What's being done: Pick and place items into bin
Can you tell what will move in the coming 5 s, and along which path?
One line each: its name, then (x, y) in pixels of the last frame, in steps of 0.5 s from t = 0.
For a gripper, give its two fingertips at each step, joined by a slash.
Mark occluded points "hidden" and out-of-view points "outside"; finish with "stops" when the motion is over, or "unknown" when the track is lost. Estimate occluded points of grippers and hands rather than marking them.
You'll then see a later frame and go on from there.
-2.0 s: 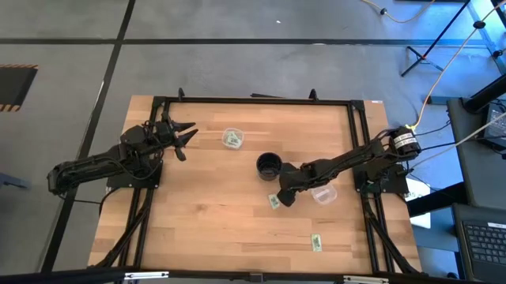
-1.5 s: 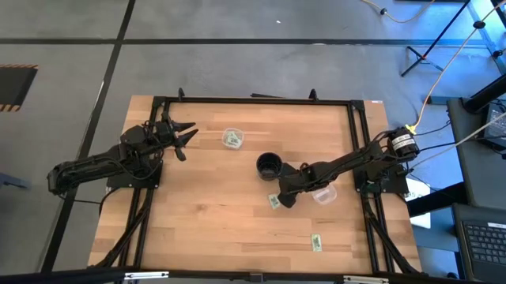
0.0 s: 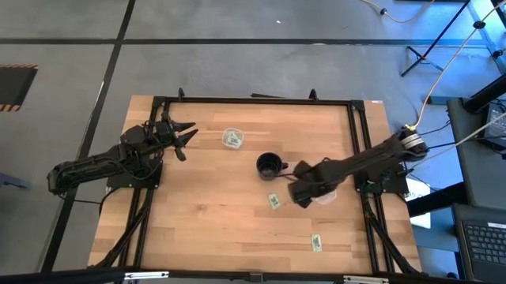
robot's right gripper: (310, 183)/(311, 183) (318, 190)/(319, 190) (319, 191)/(319, 191) (317, 193)/(318, 191) (319, 191)/(324, 187) (287, 195)/(287, 188) (279, 206)/(277, 199) (277, 211)/(275, 205) (277, 209)/(276, 206) (276, 206)/(276, 206) (277, 199)/(277, 199)

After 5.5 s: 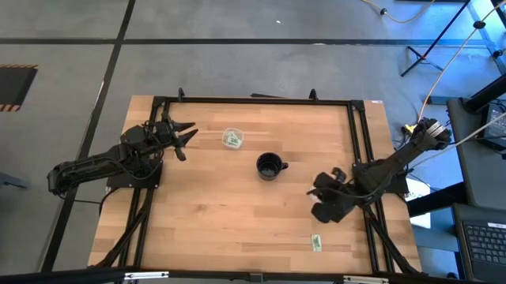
robot's right gripper: (312, 194)/(312, 194) (323, 193)/(323, 193) (320, 193)/(320, 193) (320, 193)/(320, 193) (319, 200)/(323, 195) (310, 225)/(313, 219) (313, 237)/(315, 230) (312, 238)/(313, 232) (314, 238)/(315, 233) (314, 234)/(314, 234) (314, 231)/(314, 231)

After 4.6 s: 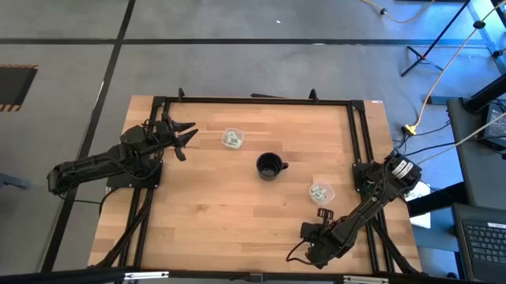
robot's left gripper: (196, 124)/(198, 129) (196, 124)/(198, 129) (196, 124)/(198, 129) (196, 124)/(198, 129) (196, 124)/(198, 129) (196, 124)/(198, 129) (194, 121)/(196, 126) (188, 121)/(191, 126) stops
robot's right gripper: (314, 235)/(314, 234) (314, 227)/(314, 227) (328, 189)/(328, 189) (324, 188)/(324, 188) (321, 190)/(323, 187) (320, 188)/(323, 183) (297, 154)/(298, 149) (314, 153)/(314, 147) (326, 150)/(327, 144) (324, 152)/(324, 146) (319, 150)/(320, 145)

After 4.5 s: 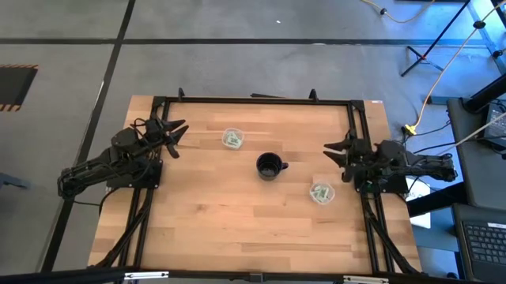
robot's left gripper: (185, 121)/(188, 126) (186, 121)/(188, 126) (186, 121)/(188, 126) (186, 121)/(188, 126) (189, 124)/(192, 129) (191, 127)/(194, 131) stops

